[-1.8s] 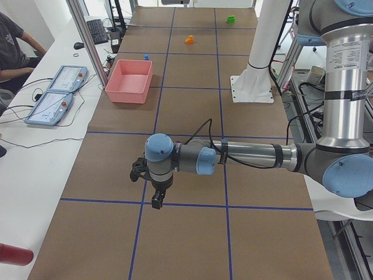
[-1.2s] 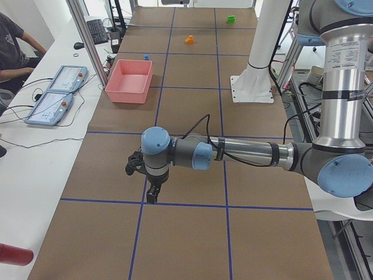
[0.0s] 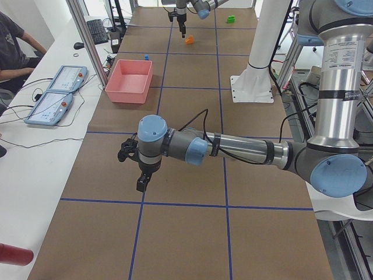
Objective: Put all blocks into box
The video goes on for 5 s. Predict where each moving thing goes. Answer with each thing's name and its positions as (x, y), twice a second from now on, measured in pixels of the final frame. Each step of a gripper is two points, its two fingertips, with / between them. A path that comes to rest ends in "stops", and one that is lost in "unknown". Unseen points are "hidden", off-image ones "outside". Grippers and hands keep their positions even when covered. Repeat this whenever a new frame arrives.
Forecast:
orange block: (189, 40) (189, 40) (189, 40) (189, 40) (188, 39) (180, 31) (172, 23) (163, 17) (151, 21) (143, 27) (136, 33)
robot's left gripper: (144, 189)/(153, 171) (141, 186)/(151, 168) (141, 186)/(151, 168) (140, 185)/(150, 167) (138, 179)/(149, 161) (142, 166)/(150, 148) (158, 144)/(165, 129) (170, 142)/(179, 130) (172, 147)/(182, 136) (172, 150)/(181, 139) (175, 151)/(184, 140)
robot's right gripper: (183, 38)/(181, 32) (190, 41)/(187, 35) (191, 41)/(189, 35) (190, 42)/(188, 37) (190, 41)/(189, 39) (186, 26)/(186, 24) (177, 19)/(177, 17) (164, 18)/(164, 16) (151, 21)/(152, 20) (143, 27)/(144, 26) (139, 31)/(139, 29)

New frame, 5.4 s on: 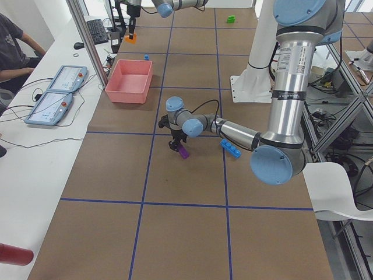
orange block: (131, 38) (127, 48) (129, 59) (133, 72) (136, 80) stops
purple block: (181, 150) (183, 144) (184, 134) (181, 121) (174, 105) (160, 81) (140, 61) (127, 51) (126, 58) (127, 67) (130, 78)
robot's left gripper: (176, 151)/(185, 142) (179, 147)/(183, 143) (180, 134)/(184, 130) (177, 123)/(180, 119) (169, 105)/(172, 100) (155, 84)/(157, 79) (137, 61)/(137, 56) (128, 54)/(128, 49) (125, 62)/(124, 57) (126, 69)/(125, 64) (127, 72)/(127, 66)
robot's right gripper: (132, 39)/(132, 37) (127, 49)/(127, 46) (129, 60)/(129, 57) (133, 69)/(133, 66) (130, 60)/(132, 54) (135, 41)/(137, 34) (140, 45)/(140, 37) (140, 51)/(139, 44) (143, 61)/(142, 54) (144, 63)/(144, 55) (145, 63)/(145, 57)

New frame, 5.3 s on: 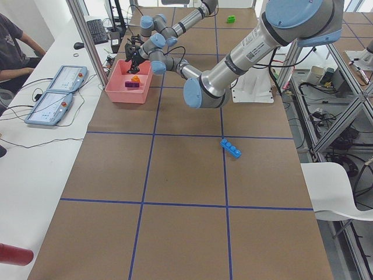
small blue block: hidden hidden hidden hidden (132, 64) (142, 73) (142, 74) stops
robot's left gripper: (127, 72)/(126, 63) (128, 69)/(126, 56) (129, 76)/(128, 64) (141, 96)/(143, 85) (164, 116)/(168, 104) (192, 131)/(197, 119) (212, 138)/(219, 127) (221, 142)/(228, 131) (225, 148)/(232, 138) (227, 151)/(234, 141) (229, 151)/(235, 142)
robot's right gripper: (145, 62)/(145, 59) (142, 58)/(142, 55) (135, 50)/(135, 48) (129, 53)/(129, 51) (130, 65)/(130, 62) (130, 68)/(131, 63) (132, 57)/(134, 50) (136, 44)/(139, 37) (142, 36)/(144, 30) (148, 29)/(149, 23) (152, 21)/(152, 14)

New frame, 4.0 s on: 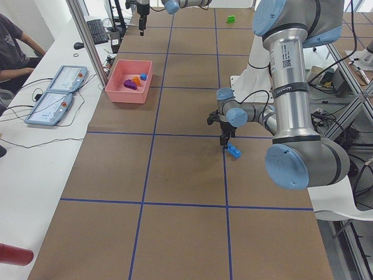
long blue block: (231, 148) (232, 147) (232, 146) (233, 142) (232, 132) (212, 117) (191, 102) (177, 90) (174, 82) (172, 79) (171, 78)
robot's left gripper: (226, 148)/(233, 138) (227, 151)/(234, 141) (229, 151)/(235, 142) (232, 146)/(235, 142) (233, 135)/(236, 131) (211, 119)/(213, 115) (182, 101)/(184, 97) (177, 94)/(179, 90) (174, 86)/(176, 82) (172, 82)/(174, 78) (171, 83)/(173, 78)
robot's right gripper: (142, 36)/(144, 30) (148, 29)/(149, 22) (152, 21)/(152, 14) (154, 13)/(153, 6) (158, 11)/(156, 3) (171, 12)/(168, 5) (186, 14)/(183, 8) (200, 15)/(197, 9) (214, 15)/(210, 10) (222, 17)/(218, 12) (226, 19)/(222, 14)

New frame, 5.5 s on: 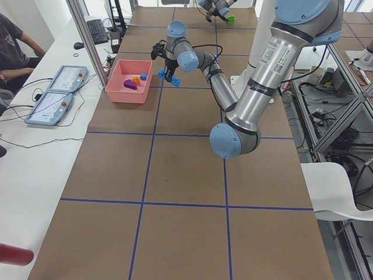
long blue block: (169, 78) (169, 79) (168, 81) (168, 81) (168, 81) (168, 81) (167, 81) (156, 75) (140, 65) hidden hidden
green block: (231, 19) (231, 19) (231, 19) (231, 19) (230, 19) (229, 17) (223, 9) (212, 6) (198, 4) (182, 7) (167, 10)
robot's left gripper: (169, 82)/(171, 77) (169, 83)/(171, 79) (168, 85)/(171, 81) (168, 85)/(171, 81) (168, 85)/(171, 81) (168, 85)/(171, 81) (169, 86)/(171, 81) (158, 79)/(159, 75) (141, 69)/(142, 65) (126, 74)/(128, 70) (130, 80)/(133, 69)
robot's right gripper: (228, 22)/(224, 17) (228, 23)/(224, 19) (231, 20)/(227, 16) (231, 21)/(227, 16) (231, 21)/(228, 18) (230, 21)/(228, 19) (225, 11)/(224, 9) (209, 7)/(208, 5) (196, 6)/(196, 3) (185, 5)/(185, 2) (169, 5)/(169, 3)

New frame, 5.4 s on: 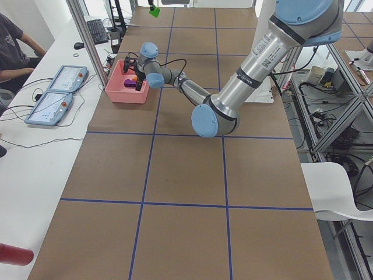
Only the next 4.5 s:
green block: (154, 12) (141, 35) hidden hidden (139, 90) stops
robot's left gripper: (137, 90)/(139, 77) (139, 97)/(140, 83) (141, 111)/(143, 96) (140, 123)/(144, 109) (142, 141)/(148, 126) (143, 159)/(152, 143) (146, 170)/(155, 154) (156, 188)/(163, 170) (160, 201)/(165, 181) (162, 202)/(167, 182)
robot's right gripper: (153, 11)/(153, 9) (138, 34)/(139, 33) (135, 58)/(136, 56) (134, 63)/(135, 59) (128, 41)/(131, 35) (138, 24)/(139, 19) (156, 20)/(156, 16) (169, 15)/(169, 10) (180, 7)/(180, 3) (186, 5)/(185, 2)

